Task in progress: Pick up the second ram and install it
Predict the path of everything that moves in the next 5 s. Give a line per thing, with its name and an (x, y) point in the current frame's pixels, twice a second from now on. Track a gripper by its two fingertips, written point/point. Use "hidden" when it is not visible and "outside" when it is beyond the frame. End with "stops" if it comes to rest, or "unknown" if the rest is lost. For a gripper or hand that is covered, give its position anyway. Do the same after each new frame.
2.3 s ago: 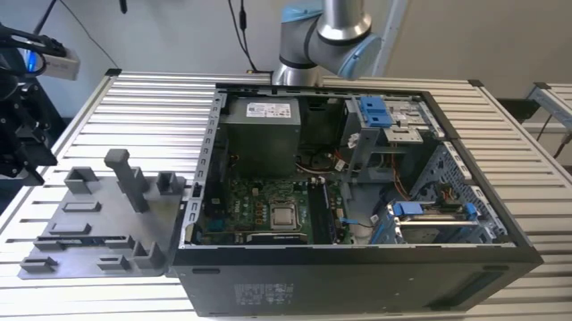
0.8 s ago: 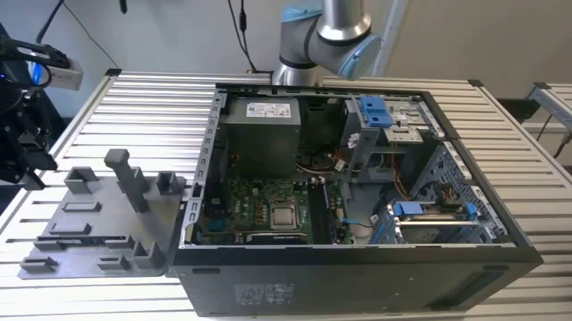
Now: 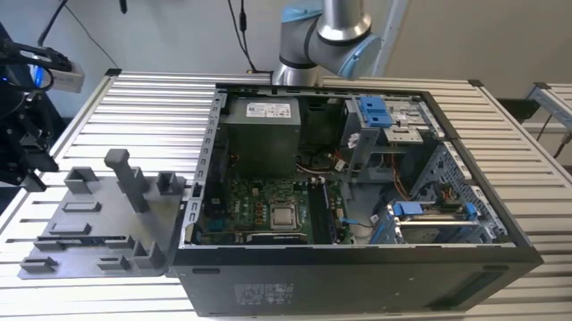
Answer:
gripper: (51, 175)/(41, 194) (53, 178)/(44, 197) (57, 182)/(47, 201) (58, 186)/(49, 205) (59, 188)/(50, 207) (60, 188)/(50, 207) (62, 191)/(53, 209) (64, 195)/(55, 213) (64, 198)/(56, 217) (67, 202)/(59, 220) (70, 205)/(62, 223)

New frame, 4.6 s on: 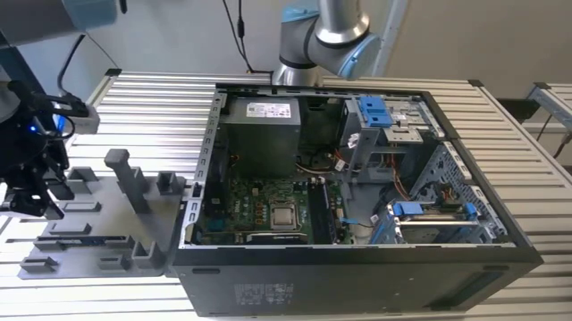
gripper: (68, 202)/(60, 221) (71, 206)/(63, 224) (73, 209)/(65, 227) (75, 213)/(67, 231) (76, 217)/(69, 236) (78, 221)/(71, 239) (80, 224)/(73, 242) (82, 226)/(75, 244) (83, 229)/(77, 247) (85, 232)/(79, 250) (86, 233)/(80, 251)

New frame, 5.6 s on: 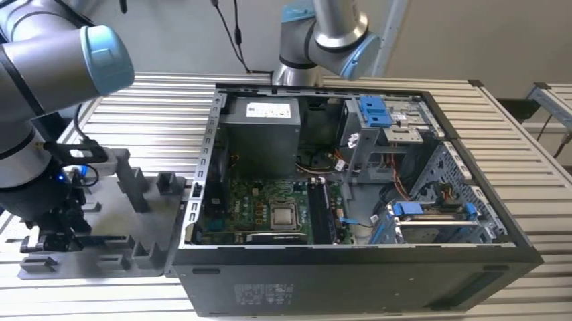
RAM stick: (84, 242) (84, 240) (84, 239) (84, 239) (84, 239) (83, 238) (82, 237) (80, 235) (78, 233) (76, 230) (73, 228)
gripper: (86, 234)/(80, 251) (85, 239)/(82, 247) (84, 242)/(83, 244) (84, 242)/(83, 244) (84, 242)/(83, 244) (83, 241)/(82, 244) (82, 240)/(81, 242) (79, 238)/(79, 240) (77, 235)/(76, 238) (75, 233)/(74, 236) (73, 231)/(72, 233)

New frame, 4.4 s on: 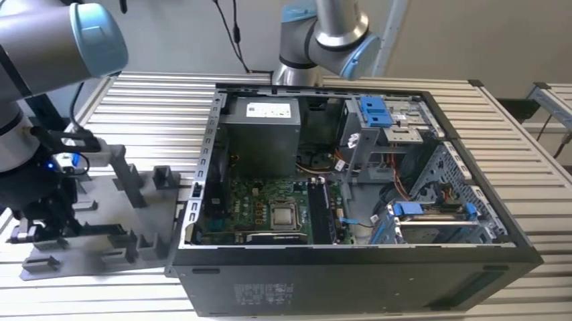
RAM stick: (76, 231) (74, 229) (72, 227) (70, 226) (69, 225) (68, 224) (67, 223) (65, 220) (62, 216) (58, 211) (53, 205)
gripper: (76, 234)/(75, 236) (73, 231)/(72, 234) (72, 229)/(71, 232) (71, 229)/(70, 231) (71, 228)/(69, 230) (71, 228)/(69, 230) (68, 225)/(67, 228) (66, 223)/(65, 225) (64, 220)/(62, 223) (59, 215)/(57, 218) (52, 208)/(51, 211)

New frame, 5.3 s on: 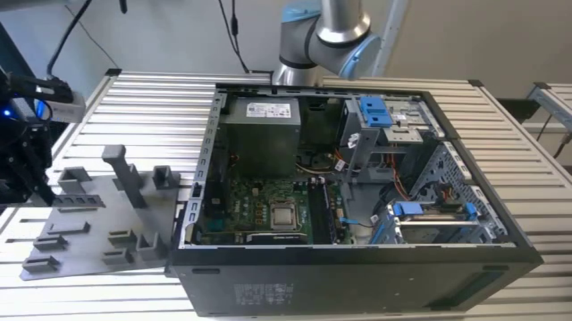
RAM stick: (49, 201) (41, 192) (38, 188) (30, 178) (19, 167) (9, 154) (9, 151) (10, 147) (10, 144) (13, 141) (28, 141)
gripper: (47, 202)/(45, 205) (41, 196)/(39, 199) (35, 190)/(34, 193) (26, 180)/(24, 183) (14, 168)/(12, 171) (3, 156)/(1, 159) outside outside (1, 146)/outside (11, 146)/(9, 149) (25, 146)/(23, 149)

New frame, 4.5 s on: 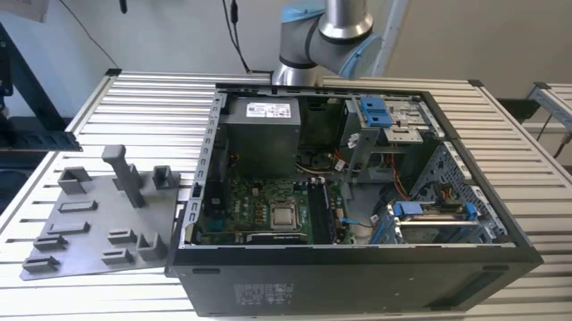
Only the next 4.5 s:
RAM stick: (13, 141) (28, 141) (45, 141) (62, 141) (82, 141) (102, 141) (122, 141) (142, 141) (162, 141) (181, 141)
gripper: (11, 146)/(9, 149) (25, 146)/(23, 149) (43, 146)/(41, 149) (62, 145)/(60, 148) (83, 145)/(81, 148) (103, 145)/(102, 148) (123, 145)/(122, 147) (143, 145)/(142, 147) (163, 144)/(162, 147) (183, 144)/(182, 147)

